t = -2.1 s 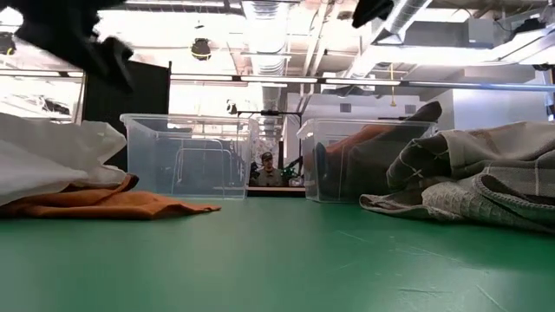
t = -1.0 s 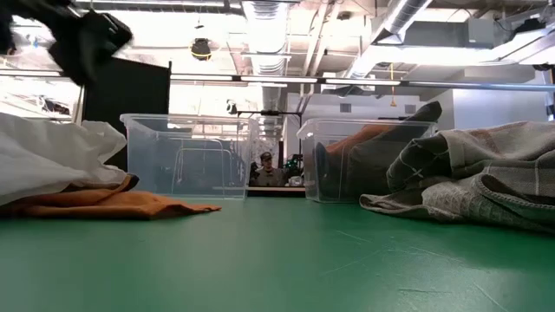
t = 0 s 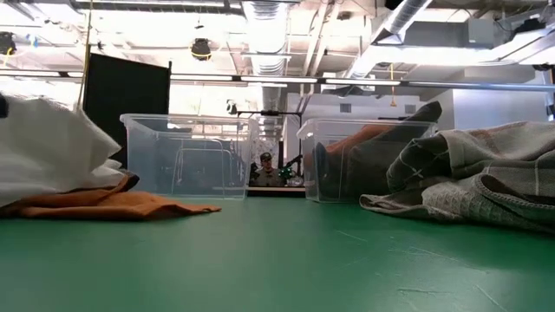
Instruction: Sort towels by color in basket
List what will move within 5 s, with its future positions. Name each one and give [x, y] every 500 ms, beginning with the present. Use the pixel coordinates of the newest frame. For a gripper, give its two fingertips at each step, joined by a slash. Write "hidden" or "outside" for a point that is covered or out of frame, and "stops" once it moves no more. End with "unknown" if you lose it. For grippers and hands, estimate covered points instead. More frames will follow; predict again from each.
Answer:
white towel: [49, 149] [55, 108] [137, 72] [180, 56] [185, 86] [190, 116] [193, 142] [190, 150] [188, 159] stops
robot's left gripper: outside outside outside outside outside [220, 62]/[220, 63] [205, 105]/[205, 105] [197, 111]/[197, 109] [195, 130]/[194, 127] [195, 52]/[192, 43] [170, 40]/[161, 22]
robot's right gripper: outside/[391, 8] outside outside outside outside outside outside/[384, 4] [376, 20]/[364, 28] [375, 22]/[363, 29] [365, 28]/[355, 32] [351, 24]/[349, 29]

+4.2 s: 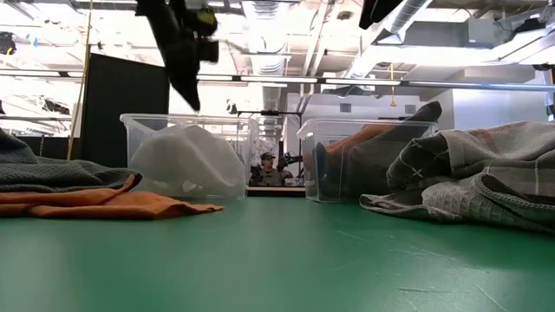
robot's left gripper: [200, 103]/[200, 100] [177, 33]/[170, 20] [166, 68]/[160, 52] [150, 124]/[144, 113] [140, 168]/[134, 163] [118, 212]/[110, 212] [130, 208]/[123, 208] [148, 203]/[143, 202] stops
robot's right gripper: [375, 23]/[362, 29] [358, 19]/[351, 24] [347, 32]/[346, 36] [338, 78]/[345, 76] [355, 104]/[363, 98] [357, 108]/[366, 101] [358, 108]/[367, 102] [355, 100]/[362, 93] [389, 115]/[397, 109] [377, 103]/[382, 103] [427, 61]/[413, 69]

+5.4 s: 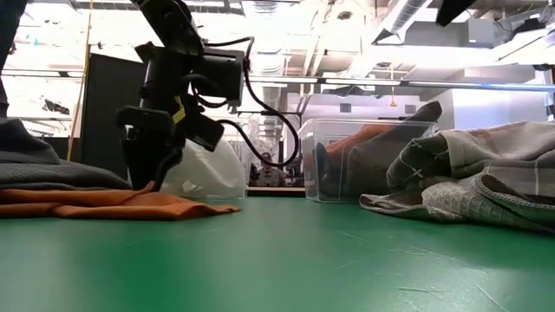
orange towel: [113, 204] [121, 202] [129, 201] [132, 200] [132, 199] [185, 176] [244, 121] [240, 108] [241, 117] [235, 129] [216, 145]
dark gray waffle towel: [49, 167] [56, 166] [62, 165] [67, 168] [69, 173] [95, 105] [166, 56] [193, 23] [192, 17] [173, 28] [156, 41]
robot's left gripper: [155, 202]/[150, 201] [180, 174]/[175, 173] [110, 88]/[99, 75] [57, 137]/[7, 127] [53, 189]/[4, 197] [99, 77]/[97, 76] outside outside outside outside outside
robot's right gripper: outside/[444, 21] outside/[457, 16] [486, 25]/[450, 44] [450, 18]/[421, 37] [448, 10]/[419, 31] [456, 6]/[424, 28] outside/[435, 22] outside/[432, 19] [384, 26]/[371, 47] [282, 49]/[278, 77] [202, 120]/[215, 135]

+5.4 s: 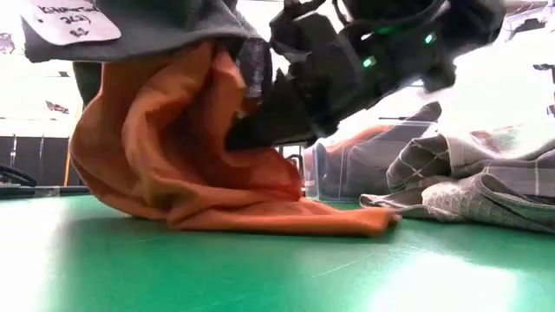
orange towel: [199, 158] [321, 178] [324, 179] [324, 179] [314, 172] [308, 171] [303, 174] [293, 182] [289, 184] [293, 187] [286, 172]
dark gray waffle towel: [143, 52] [113, 147] [113, 156] [104, 165] [107, 124] [97, 120] [78, 139] [65, 167] [61, 175] [64, 175] [91, 182]
robot's left gripper: outside outside [196, 68]/[155, 50] [193, 86]/[176, 87] [176, 37]/[176, 37] [141, 16]/[140, 16] [126, 43]/[126, 43] [99, 126]/[99, 126] [71, 175]/[71, 175] [85, 177]/[85, 177] [92, 174]/[92, 174]
robot's right gripper: [232, 146]/[232, 146] [306, 124]/[305, 124] [312, 125]/[311, 126] [312, 126]/[312, 126] [343, 157]/[342, 157] [372, 169]/[371, 170] [387, 151]/[364, 160] [459, 173]/[396, 180] [495, 188]/[430, 194] [453, 230]/[397, 230] [302, 188]/[297, 187]

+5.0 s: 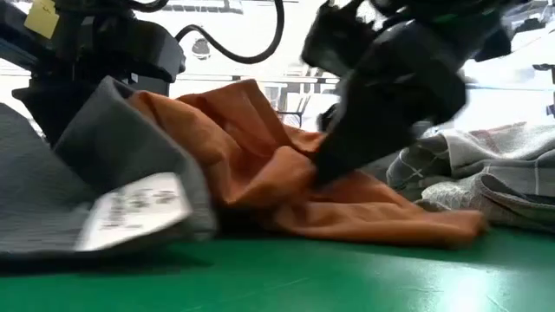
orange towel: [286, 172] [265, 154] [261, 155] [258, 156] [265, 150] [288, 135] [312, 120] [339, 105] [366, 90] [387, 91] [377, 128]
dark gray waffle towel: [91, 182] [113, 184] [124, 184] [136, 184] [147, 181] [157, 176] [167, 170] [168, 173] [166, 178] stops
robot's left gripper: [92, 174]/[92, 174] [120, 170]/[120, 170] [145, 165]/[145, 164] [163, 162]/[162, 162] [164, 165]/[152, 165] [133, 157]/[99, 156] [119, 125]/[91, 123] [116, 178]/[84, 176] [106, 197]/[76, 196] stops
robot's right gripper: [302, 188]/[297, 187] [242, 131]/[248, 145] [181, 156]/[199, 165] [174, 143]/[181, 147] [196, 179]/[197, 179] [208, 183]/[209, 183] [248, 129]/[248, 130] [308, 5]/[308, 6] outside [372, 79]/[372, 79] [356, 145]/[356, 145]

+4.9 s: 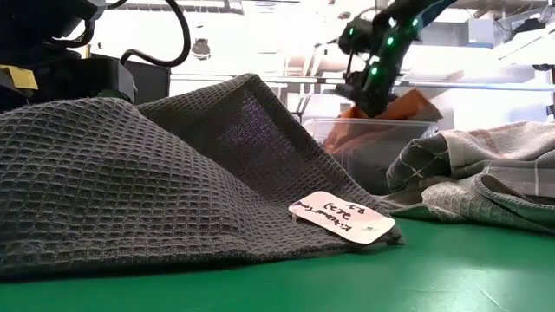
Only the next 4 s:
orange towel: [380, 123] [366, 147] [366, 149] [368, 141] stops
dark gray waffle towel: [165, 182] [165, 182] [165, 182] [172, 184] [174, 187] [176, 191] [180, 197] [195, 195] [232, 180]
robot's left gripper: [106, 198]/[76, 198] [106, 198]/[74, 198] [106, 198]/[74, 198] [118, 175]/[85, 172] [156, 109]/[116, 95] [181, 103]/[137, 75] [187, 196]/[151, 204] [185, 217]/[169, 222] [214, 175]/[212, 176]
robot's right gripper: [359, 134]/[360, 134] [357, 183]/[358, 183] [354, 184]/[357, 184] [345, 113]/[358, 121] [347, 75]/[361, 89] [345, 68]/[357, 82] [344, 59]/[354, 76] [344, 54]/[353, 71] [359, 46]/[364, 67]

